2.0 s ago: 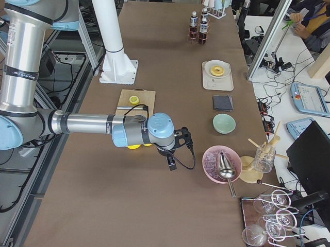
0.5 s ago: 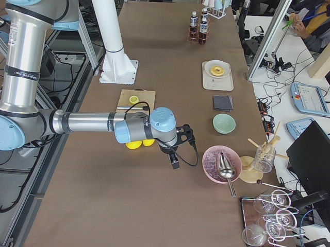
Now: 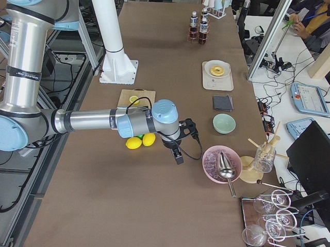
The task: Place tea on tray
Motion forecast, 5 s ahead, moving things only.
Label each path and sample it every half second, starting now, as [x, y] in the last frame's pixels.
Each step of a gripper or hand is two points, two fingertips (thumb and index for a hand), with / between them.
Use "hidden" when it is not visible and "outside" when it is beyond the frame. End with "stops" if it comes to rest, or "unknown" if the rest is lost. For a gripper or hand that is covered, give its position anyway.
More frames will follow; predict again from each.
tea bottle with white cap: [193, 26] [193, 26] [193, 26] [193, 26] [193, 26] [193, 26] [193, 26] [193, 26] [194, 26] [194, 26] [193, 16]
hand on the left: [299, 16]/[297, 21] [300, 16]/[299, 20] [301, 16]/[301, 20] [302, 16]/[303, 20] outside outside outside outside outside [306, 14]/[306, 19] [306, 14]/[306, 19]
hand on the right: [299, 22]/[293, 24] [300, 22]/[295, 24] [301, 22]/[296, 24] [302, 22]/[297, 24] stops
robot's left gripper: outside outside outside outside outside/[182, 2] [190, 6]/[189, 10] [194, 9]/[193, 13] [194, 11]/[193, 15] [193, 13]/[192, 16] [193, 14]/[192, 16] [195, 7]/[195, 9]

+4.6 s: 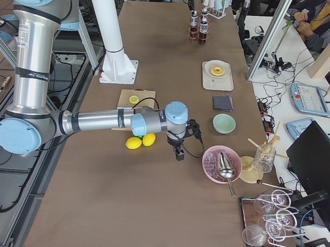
tea bottle with white cap: [194, 26] [193, 13] [192, 4] [187, 13] [181, 22] [177, 38] [174, 51] [173, 55] [172, 60] [172, 63] [171, 64]
robot's left gripper: [193, 14]/[193, 16] [196, 4]/[195, 6] outside outside [182, 8]/[181, 9] [176, 25]/[175, 28] [174, 40]/[174, 43] [172, 48]/[171, 50] [172, 50]/[171, 53] [171, 52]/[170, 54] [171, 48]/[170, 53]
robot's right gripper: [172, 142]/[178, 158] [172, 142]/[178, 158] [171, 142]/[178, 158] [171, 142]/[177, 157] [172, 142]/[178, 157] [172, 141]/[179, 157] [173, 141]/[179, 156] [173, 141]/[179, 156] [173, 141]/[179, 156] [173, 142]/[180, 157] [177, 128]/[183, 143]

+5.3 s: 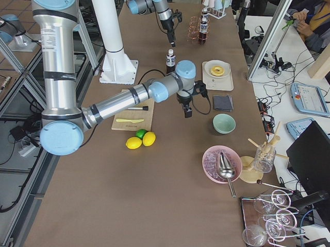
tea bottle with white cap: [171, 64] [171, 64] [171, 64] [171, 64] [171, 64] [171, 64] [171, 64] [171, 64] [175, 62] [185, 62] [204, 68]
hand on the left: [305, 13]/[305, 17] [305, 13]/[305, 18] [305, 14]/[305, 18] [305, 14]/[305, 18] [305, 14]/[304, 19] [305, 13]/[305, 18] [306, 13]/[305, 17] [311, 4]/[310, 8] outside outside outside
robot's left gripper: [174, 42]/[173, 48] [184, 28]/[183, 34] [188, 11]/[187, 17] [188, 1]/[186, 6] outside/[187, 1] outside/[187, 1] outside/[187, 1] outside/[187, 1] outside/[187, 1] outside outside
robot's right gripper: [181, 104]/[187, 117] [180, 65]/[182, 77] [174, 45]/[175, 55] [172, 43]/[173, 51] [170, 45]/[170, 52] [170, 48]/[171, 55] [171, 49]/[171, 54] [171, 50]/[172, 55] [173, 49]/[174, 52] [190, 48]/[190, 51] [215, 52]/[216, 55]

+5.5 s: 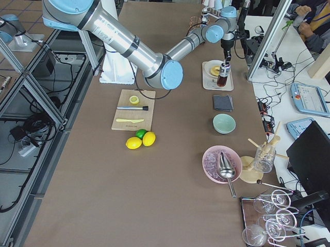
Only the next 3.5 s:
hand on the left: [309, 8]/[307, 12] [308, 11]/[307, 15] [307, 13]/[306, 17] stops
robot's left gripper: outside outside outside outside outside outside/[182, 0] outside outside
robot's right gripper: [226, 61]/[227, 64] [226, 62]/[227, 66] [225, 63]/[226, 66] [224, 61]/[225, 66] [226, 53]/[228, 63] [214, 69]/[218, 81] [196, 94]/[201, 106] [184, 121]/[190, 135]

